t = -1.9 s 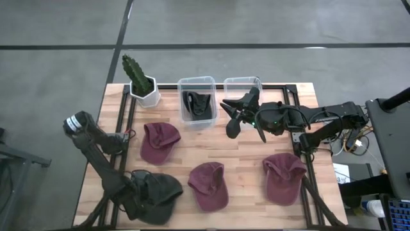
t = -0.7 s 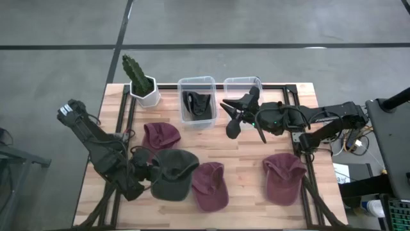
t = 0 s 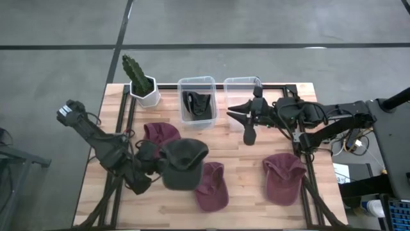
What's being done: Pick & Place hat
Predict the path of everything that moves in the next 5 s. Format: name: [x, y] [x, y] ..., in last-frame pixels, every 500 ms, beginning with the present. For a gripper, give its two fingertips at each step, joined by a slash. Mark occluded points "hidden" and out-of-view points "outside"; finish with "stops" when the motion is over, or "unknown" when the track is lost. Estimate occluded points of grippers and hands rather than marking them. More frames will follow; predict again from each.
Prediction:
black cap: [183, 164] [193, 141] [203, 106] [202, 90] [203, 89] [200, 97] [199, 100] stops
robot's left gripper: [169, 164]/[169, 164] [178, 142]/[179, 142] [188, 108]/[188, 108] [185, 85]/[185, 85] [192, 90]/[192, 90] [187, 96]/[187, 96] [186, 101]/[186, 101] [186, 101]/[187, 101] [186, 100]/[187, 99] [184, 100]/[189, 99] [187, 94]/[193, 94]
robot's right gripper: [228, 113]/[228, 110] [240, 113]/[241, 110] [246, 114]/[246, 111] stops

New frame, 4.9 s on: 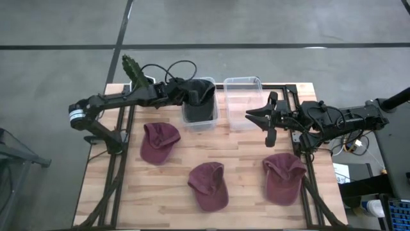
robot's left gripper: [187, 96]/[192, 96] [187, 94]/[192, 94] [188, 89]/[193, 89] [189, 80]/[195, 81] [192, 94]/[197, 96] [190, 97]/[195, 99] [197, 97]/[202, 99] [198, 97]/[202, 100] [197, 101]/[202, 104] [198, 95]/[203, 98] [197, 97]/[202, 101]

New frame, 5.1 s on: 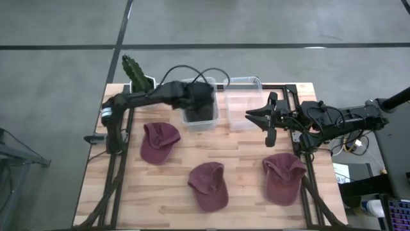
robot's left gripper: [194, 100]/[199, 103] [176, 113]/[181, 117] [153, 123]/[158, 126] [140, 136]/[146, 138] [141, 133]/[147, 135] [145, 133]/[150, 136] [148, 132]/[153, 135] [148, 130]/[154, 133] [148, 129]/[155, 132] [145, 126]/[154, 131] [136, 129]/[146, 132]

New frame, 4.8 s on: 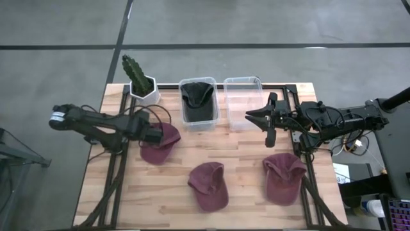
maroon cap: [160, 142] [160, 142] [160, 142] [160, 142] [162, 143] [163, 143] [161, 142] [166, 127] [190, 112] [207, 97] [224, 81]
robot's left gripper: [138, 125]/[148, 128] [140, 129]/[149, 132] [146, 132]/[154, 135] [149, 137]/[158, 139] [151, 139]/[159, 140] [157, 140]/[158, 140] [152, 139]/[152, 139] [156, 120]/[156, 120] [186, 107]/[187, 107] [204, 91]/[205, 92] [211, 78]/[212, 78]
robot's right gripper: [245, 117]/[246, 114] [245, 117]/[246, 114] [245, 117]/[246, 114] [245, 117]/[246, 114] [245, 117]/[246, 114] [245, 117]/[246, 114] [245, 117]/[246, 114] [245, 117]/[246, 114] [245, 117]/[246, 113] [243, 114]/[247, 104] [240, 108]/[246, 95]

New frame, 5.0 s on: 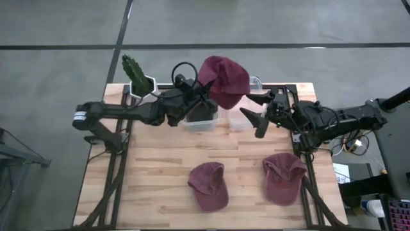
maroon cap: [224, 81] [226, 81] [227, 81] [230, 83] [232, 85] [233, 86] [235, 87] [238, 88] [240, 86] [243, 84] [244, 85]
robot's left gripper: [211, 78]/[212, 78] [214, 74]/[214, 74] [216, 77]/[216, 78] [219, 80]/[219, 80] [221, 83]/[221, 83] [223, 84]/[224, 85] [224, 89]/[225, 90] [224, 90]/[226, 93] [216, 90]/[222, 98] [197, 93]/[203, 101] [191, 99]/[196, 107]
robot's right gripper: [240, 108]/[246, 95] [241, 100]/[249, 89] [243, 94]/[251, 83] [239, 91]/[246, 82] [237, 86]/[243, 82] [241, 82]/[241, 82] [244, 81]/[244, 81] [246, 80]/[246, 80] [250, 73]/[250, 73] [253, 71]/[253, 71] [250, 78]/[250, 78]

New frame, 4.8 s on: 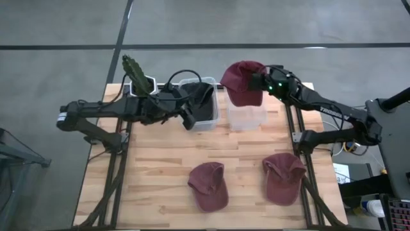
maroon cap: [244, 83] [243, 89] [242, 96] [240, 98] [240, 99] [242, 100] stops
robot's right gripper: [252, 74]/[252, 74] [249, 83]/[249, 83] [249, 86]/[249, 86] [247, 89]/[247, 89] [247, 92]/[250, 92] [247, 93]/[251, 93] [251, 93]/[255, 93] [252, 89]/[255, 89] [248, 84]/[250, 83] [238, 91]/[238, 91] [236, 95]/[237, 94]

